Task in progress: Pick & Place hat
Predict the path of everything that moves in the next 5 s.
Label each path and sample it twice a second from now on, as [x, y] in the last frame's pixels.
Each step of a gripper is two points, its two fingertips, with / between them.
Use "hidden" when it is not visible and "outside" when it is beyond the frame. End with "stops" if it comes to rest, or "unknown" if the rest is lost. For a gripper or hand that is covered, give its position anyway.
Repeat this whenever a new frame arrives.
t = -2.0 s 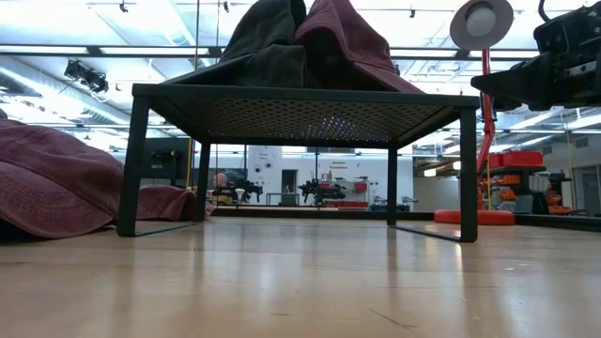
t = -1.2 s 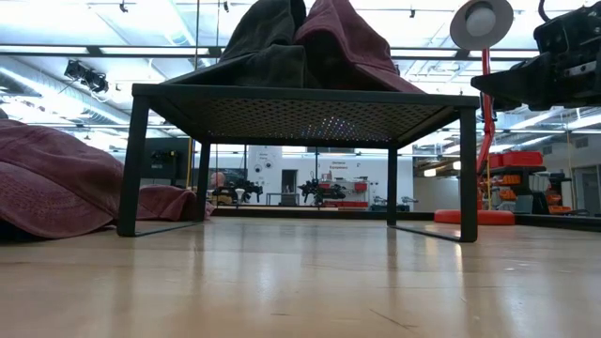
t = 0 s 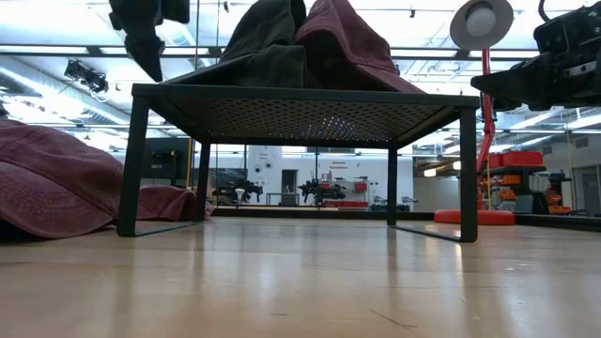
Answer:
robot's left gripper: [162, 78]/[158, 61] [147, 97]/[142, 85] [132, 104]/[132, 92] [90, 134]/[92, 120] [86, 148]/[89, 129] [81, 163]/[88, 140] [81, 169]/[88, 145] [105, 142]/[111, 113] [97, 150]/[110, 120] [92, 154]/[94, 128] [91, 167]/[95, 140]

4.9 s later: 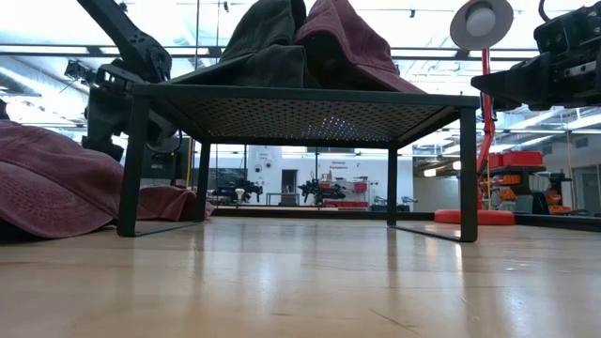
robot's left gripper: [92, 165]/[96, 138] [82, 170]/[85, 141] [93, 178]/[93, 150] [80, 182]/[77, 153] [85, 179]/[77, 151] [80, 169]/[78, 163] [106, 148]/[105, 148] [95, 106]/[95, 104] [90, 107]/[92, 102] [55, 133]/[63, 110] [54, 156]/[58, 136]

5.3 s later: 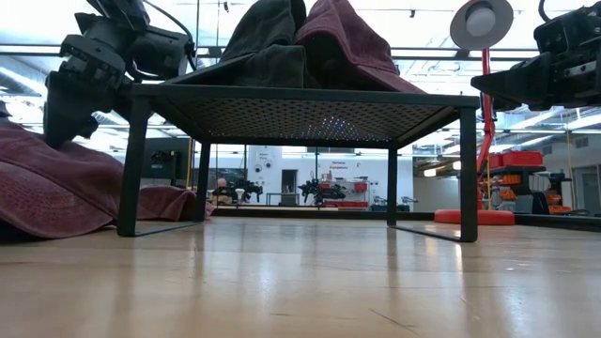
maroon baseball cap: [53, 180] [57, 164] [62, 144] [72, 111] [87, 89] [84, 80] [82, 68] [86, 50] [110, 8] [143, 0] hidden
robot's left gripper: [53, 153]/[55, 141] [52, 140]/[52, 139] [56, 93]/[56, 91] [72, 53]/[73, 52] [92, 39]/[93, 37] [86, 28]/[86, 27] [79, 19]/[79, 17] [67, 2]/[67, 1] outside outside outside

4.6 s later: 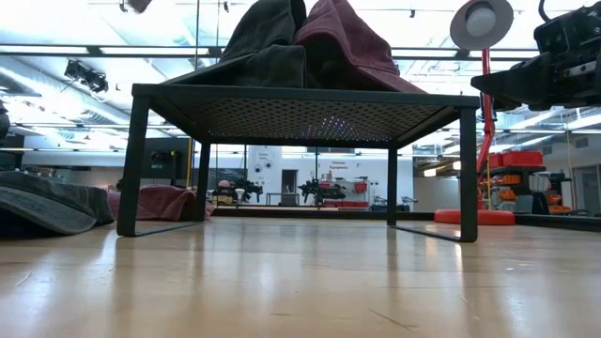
maroon baseball cap: [150, 0] hidden hidden hidden [343, 0] [355, 1] [371, 3] [380, 9] [389, 14] [393, 22] [390, 30]

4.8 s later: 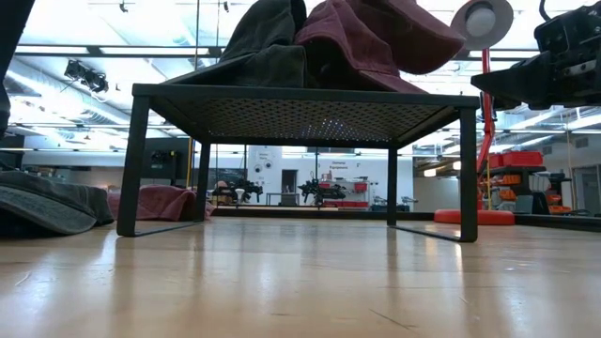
maroon baseball cap: [393, 28] [385, 32] [378, 36] [371, 39] stops

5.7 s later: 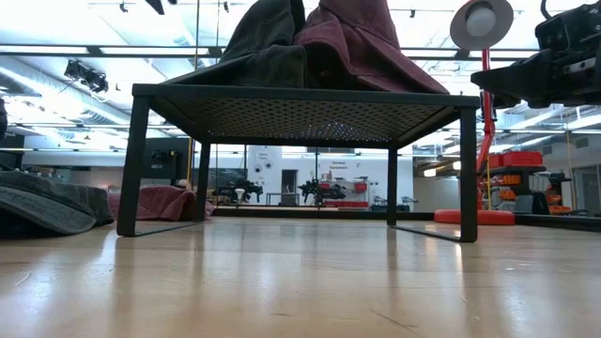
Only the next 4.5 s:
dark gray baseball cap: [43, 206] [43, 206] [43, 206] [43, 206] [43, 206] [43, 206] [43, 206] [43, 205] [43, 205] [49, 188]
robot's left gripper: [166, 12]/outside [120, 53]/[122, 42] [90, 96]/[87, 88] [76, 129]/[75, 121] [47, 149]/[49, 143] [64, 154]/[76, 149] [58, 174]/[73, 168] [56, 191]/[71, 187] [64, 192]/[68, 191] [78, 176]/[79, 175]

